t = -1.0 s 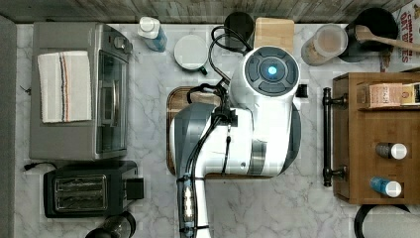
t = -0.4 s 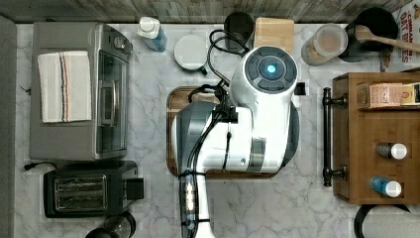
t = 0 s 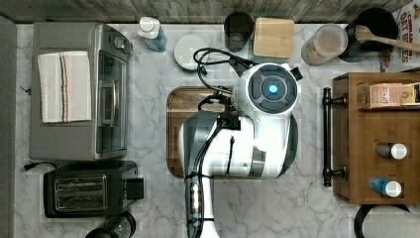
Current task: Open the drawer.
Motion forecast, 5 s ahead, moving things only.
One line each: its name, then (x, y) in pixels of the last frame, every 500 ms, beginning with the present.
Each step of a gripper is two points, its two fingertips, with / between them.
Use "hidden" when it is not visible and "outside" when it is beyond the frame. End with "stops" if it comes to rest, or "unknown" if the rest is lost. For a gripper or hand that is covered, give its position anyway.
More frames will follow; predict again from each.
wooden drawer with black handle: (373, 137) (373, 137) (373, 137) (373, 137) (373, 137) (373, 137) (373, 137) (373, 137) (373, 137) (370, 137) (360, 137)
gripper: (260, 108)/(229, 97) (294, 115)/(263, 108) (334, 128)/(303, 123) (350, 126)/(318, 122) (347, 125)/(316, 125) (348, 124)/(318, 121) (344, 128)/(314, 125) (338, 126)/(310, 124) (333, 133)/(305, 130) (332, 132)/(305, 133) (322, 132)/(296, 130)

